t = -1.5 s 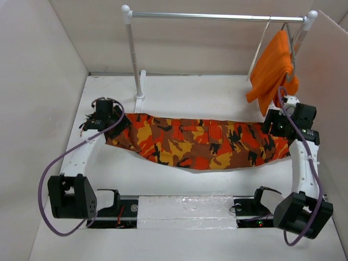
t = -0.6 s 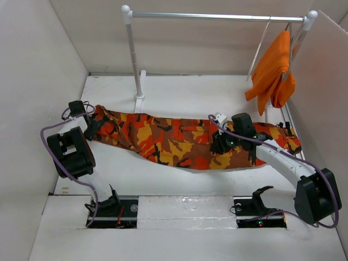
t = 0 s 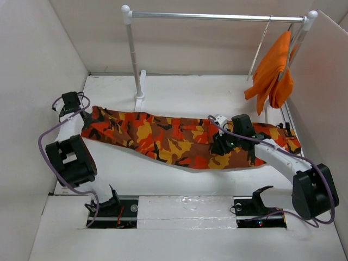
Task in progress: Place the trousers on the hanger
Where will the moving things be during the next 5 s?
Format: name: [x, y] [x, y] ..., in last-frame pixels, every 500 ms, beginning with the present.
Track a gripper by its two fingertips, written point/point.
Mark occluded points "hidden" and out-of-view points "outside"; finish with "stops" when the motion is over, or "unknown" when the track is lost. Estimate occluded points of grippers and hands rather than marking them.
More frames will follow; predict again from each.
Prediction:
orange camouflage trousers: [191, 140] [191, 140] [191, 140] [191, 140] [191, 140] [191, 140] [191, 140] [190, 137] [189, 135] [189, 133] [188, 136]
robot's left gripper: [88, 124]/[88, 123] [81, 141]/[88, 129] [91, 112]/[96, 105] [102, 116]/[107, 113] [105, 121]/[112, 117] [107, 119]/[110, 118] [106, 118]/[107, 117] [102, 112]/[104, 111] [100, 113]/[106, 110] [122, 111]/[130, 106] [138, 129]/[145, 124]
robot's right gripper: [211, 151]/[213, 148] [216, 150]/[218, 148] [218, 143]/[218, 143] [186, 127]/[188, 124] [184, 128]/[186, 125] [185, 127]/[185, 127] [185, 125]/[185, 125] [187, 118]/[187, 118] [189, 113]/[189, 112] [198, 118]/[198, 118] [203, 151]/[203, 151]

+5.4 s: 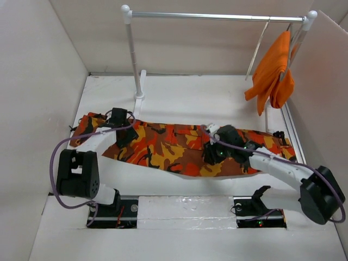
orange camouflage trousers: [184, 148] [184, 148] [184, 148] [184, 147] [202, 147] [220, 150] [208, 148] [190, 147] [176, 151] stops
robot's left gripper: [127, 144]/[136, 139] [160, 126]/[161, 126] [173, 145]/[175, 146] [171, 149]/[172, 149] [193, 171]/[194, 172] [229, 176]/[230, 177] [223, 180]/[224, 180] [120, 114]/[122, 112] [130, 133]/[146, 125] [109, 149]/[120, 133] [118, 141]/[128, 132]
robot's right gripper: [205, 160]/[209, 157] [268, 139]/[282, 149] [275, 156]/[286, 172] [282, 144]/[282, 144] [309, 112]/[310, 113] [298, 97]/[299, 97] [241, 94]/[242, 94] [159, 101]/[162, 100] [162, 154]/[163, 152] [187, 171]/[193, 164] [205, 172]/[214, 164]

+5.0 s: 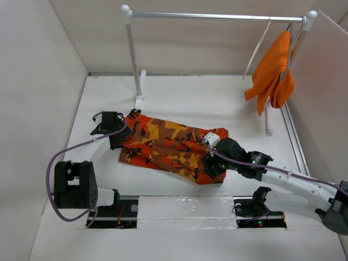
orange camouflage trousers: [175, 151] [172, 148] [172, 154] [169, 154] stops
cream plastic hanger: [256, 49] [256, 49] [257, 49] [255, 49] [255, 49] [256, 49] [257, 49] [257, 44] [242, 40] [249, 42] [256, 54]
robot's left gripper: [118, 143]/[128, 133] [121, 123]/[122, 122] [117, 150]/[119, 147] [118, 139]/[124, 133] [137, 132]/[139, 131] [182, 116]/[186, 116] [188, 138]/[197, 140] [185, 140]/[194, 141] [187, 133]/[196, 134] [199, 104]/[208, 105] [208, 102]/[216, 103]
robot's right gripper: [204, 171]/[212, 163] [221, 170]/[224, 169] [224, 165]/[226, 165] [215, 155]/[215, 155] [210, 146]/[216, 141] [246, 58]/[262, 56] [240, 51]/[254, 57] [237, 61]/[243, 65] [244, 57]/[244, 57] [253, 63]/[253, 63] [265, 53]/[265, 53]

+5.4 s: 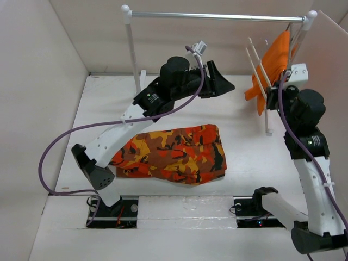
orange camouflage trousers: [169, 154] [169, 154] [169, 154] [169, 154] [169, 154] [169, 154] [169, 154] [169, 154] [169, 154] [176, 155] [184, 153]
cream plastic hanger: [260, 72] [251, 104] [244, 115] [240, 119] [234, 127] [229, 149] [221, 152] [221, 152] [220, 152] [218, 153] [203, 151]
robot's left gripper: [226, 88]/[234, 87] [239, 108]/[249, 105] [241, 111]/[251, 109] [237, 120]/[247, 117] [240, 124]/[242, 123] [228, 154]/[229, 154] [218, 152]/[219, 152] [221, 155]/[223, 154] [218, 157]/[219, 156] [218, 157]/[219, 156] [202, 154]/[203, 153]
robot's right gripper: [267, 86]/[267, 86] [256, 117]/[256, 117] [250, 127]/[250, 127] [246, 127]/[246, 127] [237, 137]/[243, 133] [237, 142]/[240, 140] [225, 154]/[227, 154] [220, 149]/[223, 147] [215, 149]/[220, 146] [226, 145]/[226, 145] [243, 142]/[243, 142]

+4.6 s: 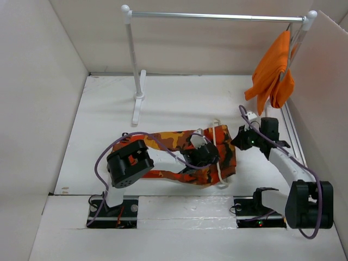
orange camouflage trousers: [177, 155] [186, 153] [187, 152] [185, 154] [186, 152] [193, 146] [197, 146] [199, 146] [199, 146] [201, 143] [196, 141]
cream plastic hanger: [217, 153] [198, 150] [195, 149] [199, 151] [197, 150] [193, 148] [191, 147] [192, 143] [194, 143] [198, 133] [196, 129]
robot's left gripper: [217, 156]/[219, 155] [198, 154]/[199, 154] [196, 156]/[197, 156] [198, 154]/[200, 154] [197, 151]/[199, 151] [192, 150]/[194, 150] [188, 149]/[190, 149] [189, 143]/[191, 143] [193, 144]/[195, 144] [198, 132]/[200, 132] [197, 129]/[199, 128]
robot's right gripper: [230, 142]/[230, 142] [244, 142]/[244, 142] [237, 133]/[246, 133] [230, 166]/[241, 164] [227, 168]/[227, 168] [240, 143]/[240, 143] [243, 142]/[243, 142] [246, 151]/[246, 151] [239, 136]/[249, 133] [193, 150]/[201, 145] [184, 146]/[191, 144]

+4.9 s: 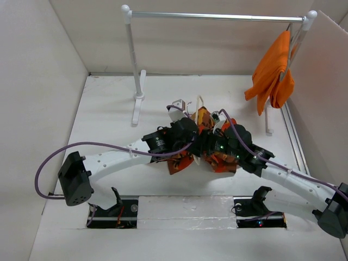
orange camouflage trousers: [197, 141] [192, 139] [188, 118] [194, 112] [238, 80] [242, 74] [249, 71] [249, 74] [248, 78] [250, 75] [247, 74]
cream plastic hanger: [196, 129] [191, 126] [194, 105] [200, 95] [240, 57] [250, 52] [259, 49] [263, 49] [267, 51] [266, 51] [261, 50]
plain orange garment on grey hanger: [272, 73] [272, 73] [272, 73] [272, 73] [272, 73] [275, 73] [279, 70] [279, 69] [276, 67] [276, 65] [275, 71]
robot's left gripper: [197, 129]/[199, 129] [192, 125]/[194, 125] [194, 98]/[202, 96] [185, 79]/[195, 78] [174, 90]/[186, 89] [175, 97]/[187, 96] [179, 104]/[190, 104] [181, 105]/[192, 104] [179, 113]/[197, 112] [176, 109]/[199, 106] [166, 123]/[189, 121]
robot's right gripper: [185, 147]/[191, 144] [180, 143]/[183, 141] [180, 128]/[182, 128] [188, 110]/[190, 110] [223, 66]/[225, 68] [235, 58]/[236, 60] [247, 52]/[248, 54] [247, 53]/[248, 55] [261, 54]/[265, 57] [281, 54]/[301, 58] [257, 95]/[279, 90]

